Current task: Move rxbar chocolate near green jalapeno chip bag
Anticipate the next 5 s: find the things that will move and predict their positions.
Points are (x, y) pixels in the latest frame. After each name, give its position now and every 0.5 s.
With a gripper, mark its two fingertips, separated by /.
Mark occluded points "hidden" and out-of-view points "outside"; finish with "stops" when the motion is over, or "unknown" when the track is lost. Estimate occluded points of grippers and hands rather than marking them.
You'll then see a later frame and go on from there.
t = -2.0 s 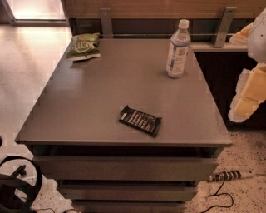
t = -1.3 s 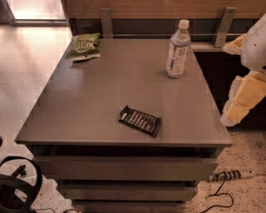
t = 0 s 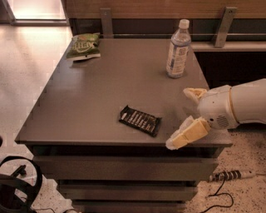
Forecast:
black RXBAR chocolate bar: (140, 121) (140, 121) (140, 121) (140, 121) (140, 121) (140, 121) (140, 121) (140, 123) (138, 127) stops
white gripper with yellow fingers: (168, 146)/(184, 90) (157, 144)/(177, 90) (148, 142)/(171, 90) (139, 141)/(166, 91) (130, 141)/(161, 92) (124, 139)/(156, 93) (120, 138)/(150, 97) (118, 136)/(138, 106) (117, 134)/(130, 114) (117, 132)/(130, 114) (117, 131)/(129, 114)

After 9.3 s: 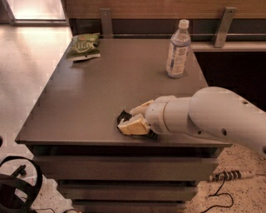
black RXBAR chocolate bar: (138, 126) (138, 126) (138, 126) (138, 126) (138, 126) (138, 126) (138, 126) (146, 105) (149, 85) (142, 76) (136, 67)
white gripper with yellow fingers: (118, 126)/(130, 114) (118, 126)/(130, 114) (118, 126)/(130, 114) (118, 126)/(130, 114) (118, 126)/(130, 114) (118, 126)/(130, 114) (118, 126)/(130, 114) (126, 106)/(138, 91) (127, 86)/(140, 69) (122, 78)/(133, 62) (116, 69)/(126, 54)

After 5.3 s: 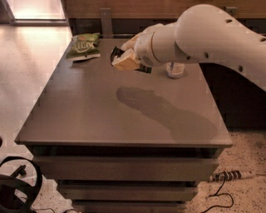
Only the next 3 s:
black RXBAR chocolate bar: (131, 61) (125, 51) (119, 41) (119, 43) (119, 44) stops
white gripper with yellow fingers: (113, 63)/(121, 49) (108, 54)/(116, 40) (104, 45)/(110, 32) stops

